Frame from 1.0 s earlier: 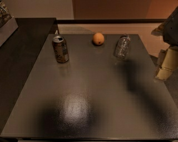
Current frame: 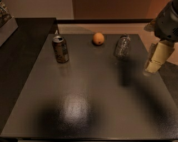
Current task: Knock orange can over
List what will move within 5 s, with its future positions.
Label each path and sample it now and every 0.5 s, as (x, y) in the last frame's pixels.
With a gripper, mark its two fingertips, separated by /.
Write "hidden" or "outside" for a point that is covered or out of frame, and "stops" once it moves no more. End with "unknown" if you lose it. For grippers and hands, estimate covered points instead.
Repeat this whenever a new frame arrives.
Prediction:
orange soda can: (61, 49) (61, 49) (61, 49) (61, 49) (61, 49) (61, 49) (61, 49) (61, 49) (61, 49) (64, 46) (67, 44)
robot gripper: (147, 74)/(145, 28) (128, 66)/(130, 25) (110, 61)/(115, 25) (93, 57)/(99, 26) (76, 55)/(83, 29) (66, 58)/(74, 33) (60, 60)/(68, 36) (57, 58)/(64, 39) (57, 53)/(62, 43) (60, 51)/(65, 41) (64, 49)/(68, 40)

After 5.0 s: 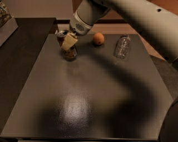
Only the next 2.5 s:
orange soda can: (67, 44) (75, 46) (80, 53) (83, 58) (82, 60) (82, 62)
robot gripper: (64, 49)/(68, 40) (73, 51)/(75, 41) (78, 58)/(80, 47) (81, 63)/(82, 52) (81, 65)/(82, 54) (81, 67)/(82, 55)

